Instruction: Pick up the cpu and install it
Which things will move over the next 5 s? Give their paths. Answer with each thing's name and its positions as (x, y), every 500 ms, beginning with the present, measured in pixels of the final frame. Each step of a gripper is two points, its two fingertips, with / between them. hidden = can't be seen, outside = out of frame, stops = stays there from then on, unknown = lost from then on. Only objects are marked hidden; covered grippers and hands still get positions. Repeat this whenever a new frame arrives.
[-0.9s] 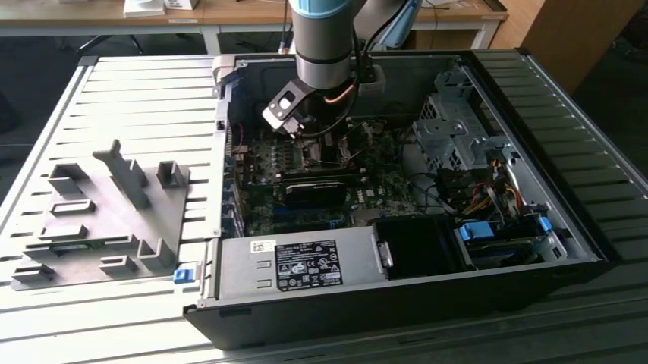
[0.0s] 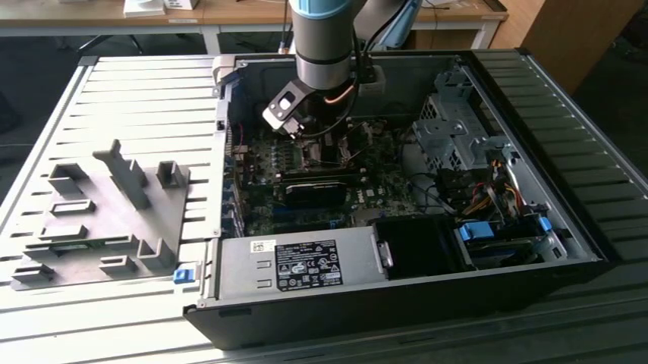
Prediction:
gripper: (328, 171)/(325, 152) (328, 172)/(325, 151) (328, 171)/(325, 149) (328, 166)/(325, 149) (327, 162)/(325, 152) (326, 157)/(325, 156) (325, 155)/(325, 155) (325, 154)/(325, 154) (325, 152)/(325, 152) stops

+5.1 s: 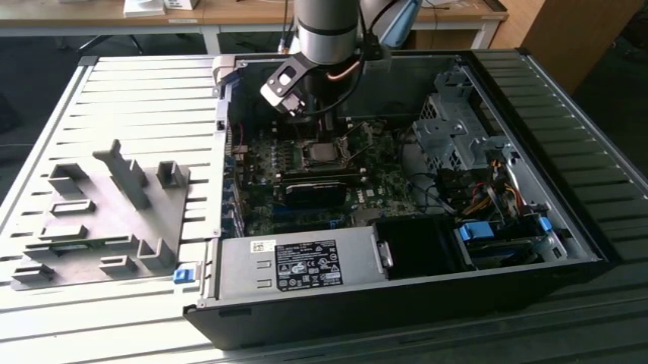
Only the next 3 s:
gripper: (325, 148)/(325, 148) (326, 145)/(326, 145) (326, 137)/(326, 137) (326, 133)/(326, 133) (328, 134)/(327, 134) (330, 134)/(330, 134) (337, 134)/(337, 133)

